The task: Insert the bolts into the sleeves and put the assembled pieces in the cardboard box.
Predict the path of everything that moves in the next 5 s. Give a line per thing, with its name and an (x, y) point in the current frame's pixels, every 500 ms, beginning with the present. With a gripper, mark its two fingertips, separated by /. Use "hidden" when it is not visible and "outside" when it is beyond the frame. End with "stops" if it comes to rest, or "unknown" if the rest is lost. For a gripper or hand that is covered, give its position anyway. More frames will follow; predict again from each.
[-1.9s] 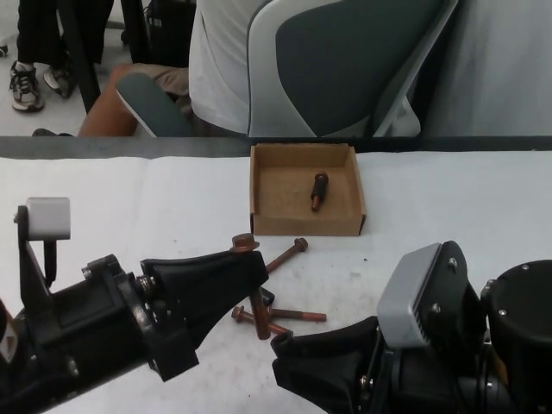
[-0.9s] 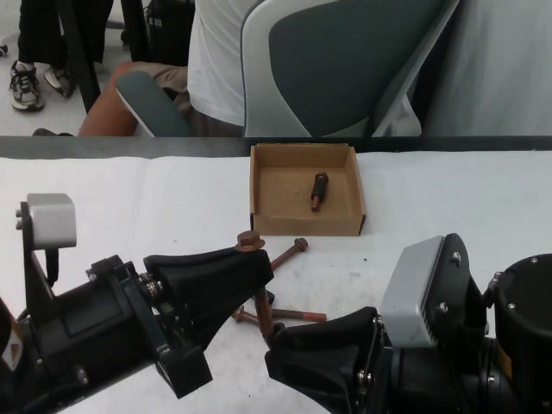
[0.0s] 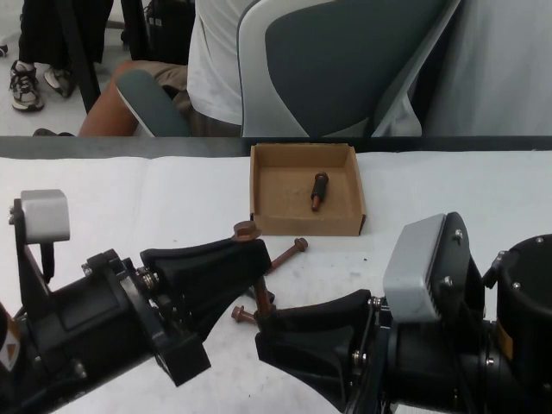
copper flange bolt: (256, 276) (248, 243) (261, 253) (281, 279) (310, 252) (339, 225) (368, 213) (344, 203) (311, 182) (299, 170) (294, 179)
black sleeve: (270, 324) (267, 278) (269, 273) hidden hidden hidden hidden hidden hidden hidden hidden
left gripper: (257, 247)/(269, 258) (245, 216)/(258, 227) (260, 225)/(273, 237) (271, 247)/(305, 268) (234, 278)/(269, 297) (197, 310)/(233, 325) (203, 294)/(233, 312) (234, 265)/(254, 285) (266, 257)/(267, 289) (287, 258)/(273, 299) (278, 264)/(263, 304)
right gripper: (265, 323)/(257, 347) (260, 275)/(254, 298) (262, 267)/(254, 289) (268, 287)/(260, 310) (293, 250)/(286, 269) (318, 213)/(312, 228) (346, 194)/(340, 206) (323, 182)/(317, 193) (293, 164)/(286, 174) (283, 156)/(276, 165) (280, 165)/(273, 175)

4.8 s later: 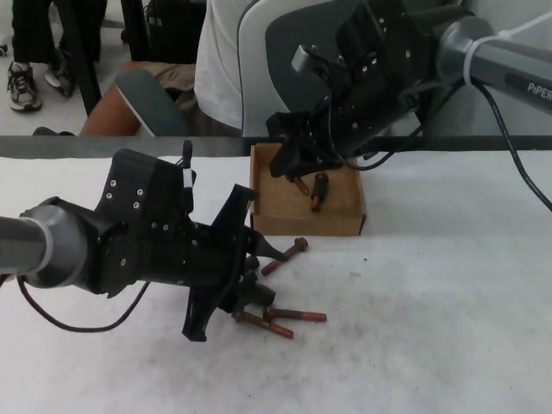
copper flange bolt: (293, 175) (296, 185) (290, 183) (282, 190) (284, 210) (291, 213) (291, 213) (291, 213) (291, 213) hidden hidden
copper flange bolt: (261, 323) (261, 323) (261, 323) (261, 323) (261, 323) (262, 323) (258, 332) (245, 348) (227, 329) (200, 270) (174, 210)
copper flange bolt: (294, 315) (294, 315) (294, 315) (294, 315) (294, 315) (295, 315) (289, 318) (264, 322) (243, 320) stops
black sleeve: (260, 294) (260, 294) (260, 294) (260, 294) (260, 294) (264, 290) (270, 285) stops
left gripper: (287, 259)/(273, 298) (265, 272)/(247, 311) (255, 278)/(233, 320) (259, 285)/(235, 328) (269, 297)/(245, 334) (273, 299)/(254, 331) (270, 313)/(255, 335) (253, 338)/(241, 350) (233, 321)/(226, 330) (207, 257)/(209, 268) (180, 192)/(191, 205)
right gripper: (279, 162)/(272, 172) (282, 170)/(275, 180) (278, 168)/(271, 177) (267, 158)/(273, 169) (259, 150)/(284, 164) (259, 150)/(284, 164) (268, 150)/(292, 163) (295, 145)/(315, 155) (311, 153)/(326, 164) (296, 195)/(305, 213) (280, 237)/(284, 262)

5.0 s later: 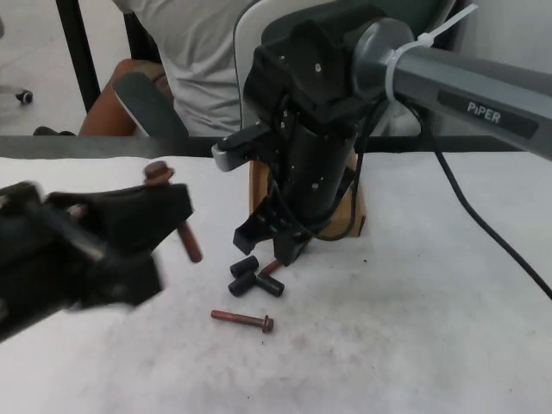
copper flange bolt: (174, 210) (167, 246) (160, 282) (156, 304) (156, 304) (156, 304) (156, 304) (159, 305) (182, 302) (235, 257) (242, 248)
black sleeve: (270, 285) (270, 285) (270, 285) (270, 285) (270, 285) (270, 284) (267, 275) (262, 249) (295, 279) (336, 325) (321, 356)
left gripper: (180, 192)/(191, 205) (175, 229)/(185, 242) (170, 265)/(180, 280) (167, 287)/(176, 302) (167, 287)/(176, 302) (167, 287)/(176, 302) (167, 287)/(176, 302) (170, 288)/(179, 303) (191, 284)/(201, 299) (241, 239)/(251, 251) (248, 227)/(256, 238)
right gripper: (280, 237)/(284, 262) (269, 247)/(272, 272) (258, 257)/(261, 282) (254, 264)/(256, 289) (261, 268)/(263, 291) (273, 279)/(270, 306) (273, 273)/(270, 291) (268, 247)/(263, 261) (297, 277)/(293, 292) (328, 334)/(322, 354) (316, 362)/(308, 387)

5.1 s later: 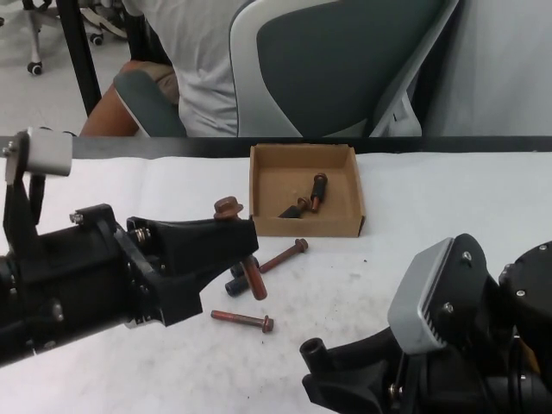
copper flange bolt: (242, 247) (247, 249) (251, 250) (254, 250) (254, 249) (256, 251) (267, 273) (276, 273) (273, 261) (270, 260) (271, 268)
black sleeve: (318, 359) (303, 341) (290, 323) (286, 313) (284, 314) (283, 315) (286, 318) (288, 324) (287, 320) (284, 313) (281, 306)
left gripper: (248, 226)/(257, 237) (252, 228)/(262, 240) (256, 230)/(266, 241) (258, 229)/(268, 240) (258, 228)/(268, 240) (261, 230)/(271, 242) (272, 251)/(283, 265) (282, 250)/(292, 265) (279, 237)/(289, 253) (275, 236)/(287, 252) (272, 241)/(287, 260)
right gripper: (314, 365)/(306, 390) (299, 346)/(290, 371) (285, 328)/(277, 354) (280, 318)/(271, 343) (278, 320)/(269, 345) (277, 320)/(268, 346) (280, 323)/(271, 349) (282, 328)/(273, 353) (280, 323)/(271, 349) (277, 316)/(268, 342) (274, 309)/(265, 335)

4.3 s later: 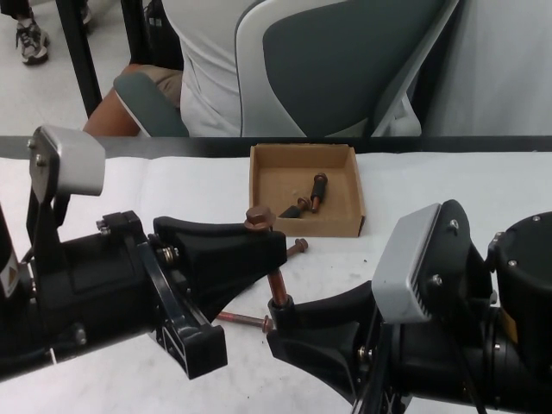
copper flange bolt: (270, 257) (271, 265) (271, 273) (272, 280) (273, 289) (247, 285) (227, 313) (246, 345) (249, 352) stops
black sleeve: (285, 316) (282, 309) (279, 302) (276, 296) (276, 286) (297, 248) (332, 247) (342, 345) (331, 396) hidden hidden
left gripper: (276, 234)/(286, 249) (273, 239)/(287, 257) (270, 244)/(288, 265) (267, 249)/(288, 273) (246, 264)/(278, 289) (219, 283)/(253, 307) (212, 290)/(246, 312) (206, 293)/(239, 313) (191, 350)/(221, 368) (210, 382)/(236, 408) (228, 379)/(246, 408)
right gripper: (279, 319)/(269, 345) (275, 312)/(266, 338) (272, 305)/(263, 331) (269, 298)/(260, 323) (272, 283)/(265, 307) (301, 240)/(292, 262) (339, 239)/(326, 259) (340, 338)/(338, 354) (330, 392)/(327, 404) (331, 408)/(327, 411) (330, 388)/(329, 401)

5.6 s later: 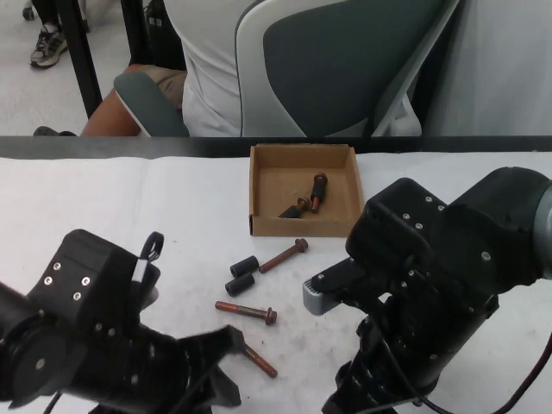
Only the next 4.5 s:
copper flange bolt: (249, 352) (249, 352) (249, 352) (252, 350) (253, 349) (253, 349) (248, 354) (227, 337) (187, 305) (143, 301)
left gripper: (229, 373)/(239, 402) (246, 334)/(222, 355) (250, 337)/(226, 359) (258, 346)/(236, 368) (267, 335)/(247, 357) (266, 342)/(246, 362) (256, 355)/(241, 365) (234, 338)/(221, 342) (188, 298)/(183, 311) (150, 291)/(158, 304)
right gripper: (347, 412)/(349, 412) (382, 412)/(386, 412) (390, 412)/(396, 412) (391, 412)/(397, 412) (392, 412)/(397, 412) (392, 412)/(397, 412) (394, 412)/(399, 412) (393, 412)/(398, 412) (381, 412)/(388, 412) (336, 412)/(345, 412)

